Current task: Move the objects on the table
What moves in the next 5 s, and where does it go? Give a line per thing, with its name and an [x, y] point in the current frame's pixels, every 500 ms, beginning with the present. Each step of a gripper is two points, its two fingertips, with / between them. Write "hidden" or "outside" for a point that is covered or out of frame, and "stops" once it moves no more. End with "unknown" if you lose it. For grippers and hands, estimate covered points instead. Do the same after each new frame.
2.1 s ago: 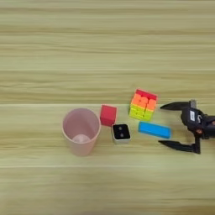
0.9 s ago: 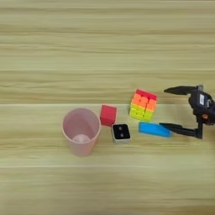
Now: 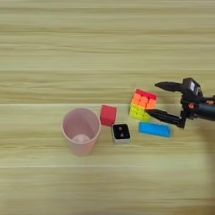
Rubik's cube: [143, 105] [143, 105] [143, 105] [142, 104] [135, 93] [125, 81] [119, 85] [112, 89] [109, 91] stops
black robot gripper: [155, 85]/[145, 111] [149, 90]/[138, 114] [147, 91]/[138, 112] [146, 92]/[137, 111] [140, 82]/[130, 100] [130, 70]/[120, 88] [124, 75]/[114, 92] [117, 79]/[108, 96] [113, 79]/[103, 98] [110, 70]/[99, 93] [111, 61]/[100, 88]

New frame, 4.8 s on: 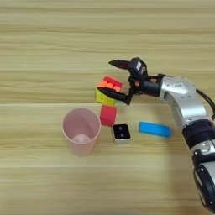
pink plastic cup: [81, 131] [81, 131] [81, 131] [81, 131] [81, 131] [81, 131] [80, 130] [79, 129] [87, 107] [115, 73] [144, 61]
black robot gripper: [109, 62]/[97, 88] [114, 59]/[105, 89] [121, 85]/[123, 123] [114, 101]/[118, 140] [96, 108]/[101, 147] [87, 111]/[91, 150] [77, 113]/[80, 154] [74, 117]/[76, 152] [82, 99]/[80, 128] [108, 68]/[102, 92] [138, 58]/[129, 78]

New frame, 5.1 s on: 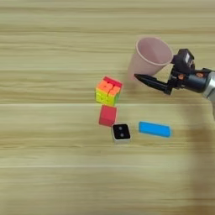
pink plastic cup: [150, 59] [153, 69] [147, 81] [145, 85] stops
black robot gripper: [144, 56]/[134, 75] [149, 65]/[138, 83] [143, 75]/[134, 94] [141, 79]/[133, 98] [141, 79]/[132, 100] [144, 80]/[133, 103] [149, 84]/[139, 108] [151, 91]/[144, 117] [149, 99]/[147, 129] [147, 106]/[147, 139] [137, 110]/[139, 143]

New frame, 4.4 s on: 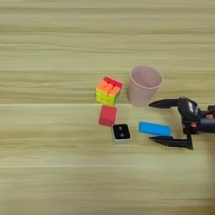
small black and silver camera: [121, 133] [121, 133] [121, 133] [121, 133] [121, 134] [121, 134] [135, 128] [158, 118] [166, 108] [171, 103] [172, 104]
black robot gripper: [148, 105]/[149, 138] [139, 109]/[141, 142] [130, 113]/[132, 147] [120, 116]/[123, 151] [119, 120]/[121, 148] [118, 124]/[120, 144] [132, 119]/[132, 137] [156, 109]/[155, 126] [165, 101]/[162, 115] [170, 90]/[164, 107] [171, 75]/[160, 101]

